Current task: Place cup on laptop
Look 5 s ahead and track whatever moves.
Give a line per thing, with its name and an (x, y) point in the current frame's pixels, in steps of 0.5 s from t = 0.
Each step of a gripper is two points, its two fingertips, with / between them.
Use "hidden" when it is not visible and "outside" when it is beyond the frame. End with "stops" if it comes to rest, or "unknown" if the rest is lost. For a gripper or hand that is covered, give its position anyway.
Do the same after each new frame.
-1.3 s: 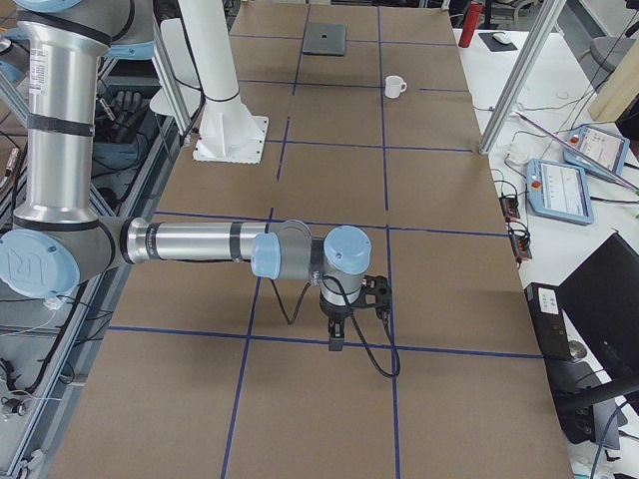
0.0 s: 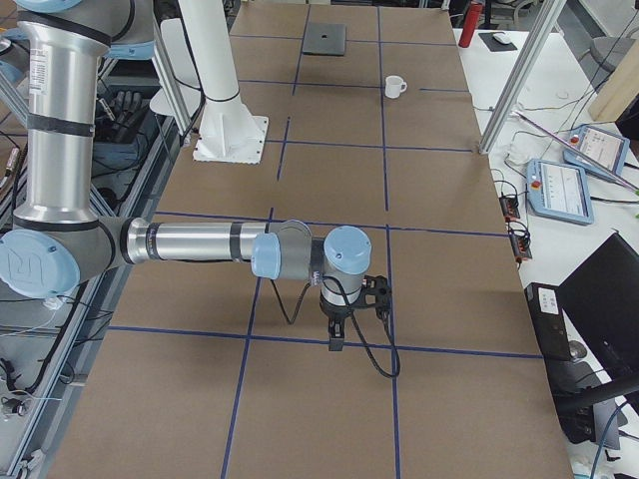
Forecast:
white mug: (394, 87) (394, 87) (394, 87) (394, 87) (394, 87) (394, 87) (392, 87) (387, 87) (386, 67) (385, 47) (382, 28)
robot's left gripper: outside outside/(393, 5) (405, 26)/(404, 35) (400, 62)/(401, 70) (402, 78)/(404, 88) (401, 85)/(403, 96) (398, 89)/(399, 99) (395, 95)/(396, 97) (398, 90)/(399, 92) (406, 66)/(407, 68) (391, 34)/(391, 35)

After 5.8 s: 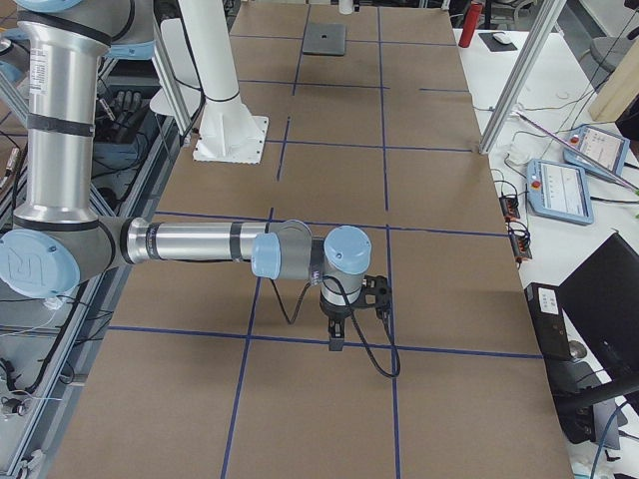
white mug: (346, 4) (335, 7) (331, 15) (327, 23) (327, 25) stops
robot's left gripper: (350, 12)/(350, 14) (343, 14)/(343, 16) (341, 22)/(341, 23) (336, 30)/(336, 32) (335, 33)/(335, 35) (335, 34)/(335, 35) (334, 34)/(334, 36) (337, 30)/(335, 38) (344, 22)/(341, 30) outside/(343, 5) outside

